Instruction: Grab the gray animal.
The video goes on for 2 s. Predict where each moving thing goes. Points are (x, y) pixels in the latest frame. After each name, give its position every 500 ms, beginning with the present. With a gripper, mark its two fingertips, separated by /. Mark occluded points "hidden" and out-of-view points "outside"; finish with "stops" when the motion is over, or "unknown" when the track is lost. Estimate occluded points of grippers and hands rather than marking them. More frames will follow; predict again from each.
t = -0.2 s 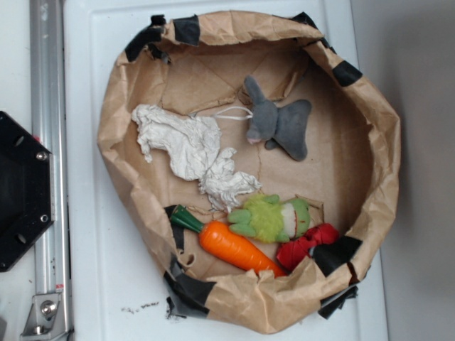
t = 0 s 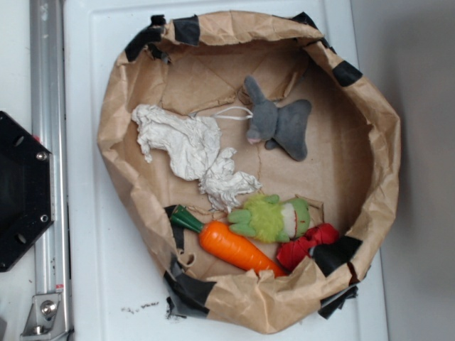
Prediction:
orange toy carrot: (229, 245) (229, 245) (229, 245) (226, 250) (218, 263)
black robot gripper: outside outside (227, 190)/(234, 92) (264, 168)/(271, 86) (282, 179)/(286, 91)

